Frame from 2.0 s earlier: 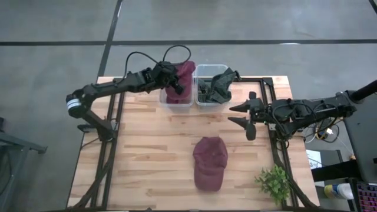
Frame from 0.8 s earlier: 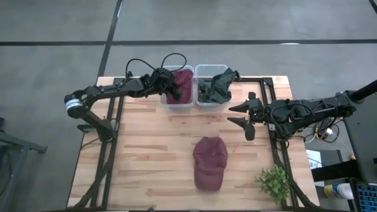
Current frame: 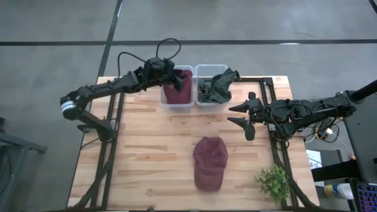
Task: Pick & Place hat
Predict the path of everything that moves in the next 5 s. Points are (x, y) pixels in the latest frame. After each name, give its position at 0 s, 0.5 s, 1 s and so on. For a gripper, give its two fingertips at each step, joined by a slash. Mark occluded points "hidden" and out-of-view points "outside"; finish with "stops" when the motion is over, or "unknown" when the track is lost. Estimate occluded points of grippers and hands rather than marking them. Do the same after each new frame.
robot's left gripper: (181, 71)/(185, 75) (176, 90)/(180, 93) (175, 78)/(180, 81) (172, 72)/(176, 76) (179, 94)/(182, 99) (190, 125)/(192, 132) (197, 143)/(199, 150) (199, 150)/(202, 156) (200, 150)/(203, 155) (201, 149)/(204, 156) (199, 148)/(206, 156)

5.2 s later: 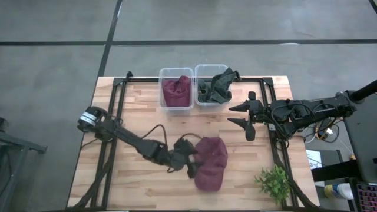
maroon cap: (210, 163) (210, 163) (210, 163) (210, 163) (210, 162) (209, 158) (208, 154) (199, 132) (186, 98) (184, 82) (183, 74)
robot's left gripper: (199, 152)/(204, 163) (197, 143)/(204, 154) (196, 139)/(204, 147) (196, 143)/(204, 150) (197, 144)/(205, 152) (198, 145)/(204, 151) (201, 147)/(201, 147) (195, 124)/(195, 124) (176, 89)/(176, 89) (177, 65)/(177, 65) (177, 63)/(177, 63)

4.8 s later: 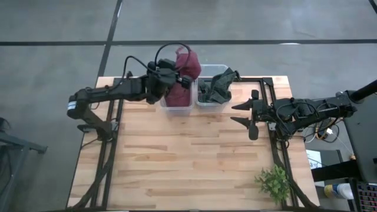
maroon cap: (183, 73) (184, 76) (184, 80) (182, 84) (180, 85) (180, 85) (180, 85) (179, 85) (179, 86) (178, 88) (179, 89)
robot's left gripper: (178, 64)/(178, 64) (179, 64)/(179, 64) (176, 71)/(176, 71) (176, 77)/(176, 77) (171, 81)/(171, 81) (170, 79)/(171, 79) (169, 79)/(172, 79) (167, 76)/(173, 78) (166, 67)/(173, 69) (176, 76)/(182, 79) (181, 86)/(186, 88)

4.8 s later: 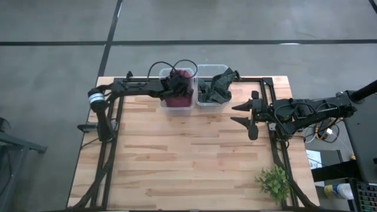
robot's left gripper: (179, 89)/(185, 91) (177, 71)/(183, 73) (166, 60)/(172, 61) (148, 65)/(154, 67) (137, 73)/(142, 76) (138, 81)/(141, 84) stops
robot's right gripper: (231, 117)/(232, 109) (231, 117)/(232, 109) (231, 117)/(232, 109) (235, 95)/(240, 88) (235, 89)/(240, 85) (227, 87)/(233, 84) (219, 85)/(225, 82) (206, 87)/(212, 84) (207, 92)/(212, 90) (205, 88)/(211, 86) (203, 87)/(208, 83)

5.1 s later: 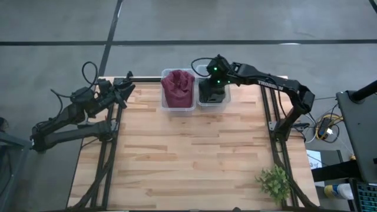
robot's left gripper: (137, 83)/(140, 86) (137, 83)/(140, 86) (137, 83)/(140, 86) (137, 83)/(140, 86) (137, 83)/(140, 86) (137, 83)/(140, 86) (137, 83)/(140, 86) (138, 85)/(141, 88) (139, 88)/(142, 90) (147, 101)/(147, 107) (149, 112)/(148, 117)
robot's right gripper: (202, 85)/(208, 81) (218, 95)/(223, 90) (210, 96)/(216, 92) (202, 91)/(207, 86) (199, 81)/(204, 77) (204, 77)/(209, 72) (212, 88)/(217, 82) (229, 97)/(234, 91) (237, 105)/(241, 99) (232, 120)/(233, 114) (232, 123)/(232, 116)

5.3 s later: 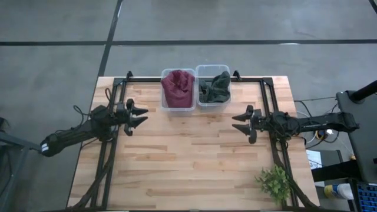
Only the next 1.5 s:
robot's right gripper: (232, 124)/(232, 118) (236, 129)/(234, 123) stops

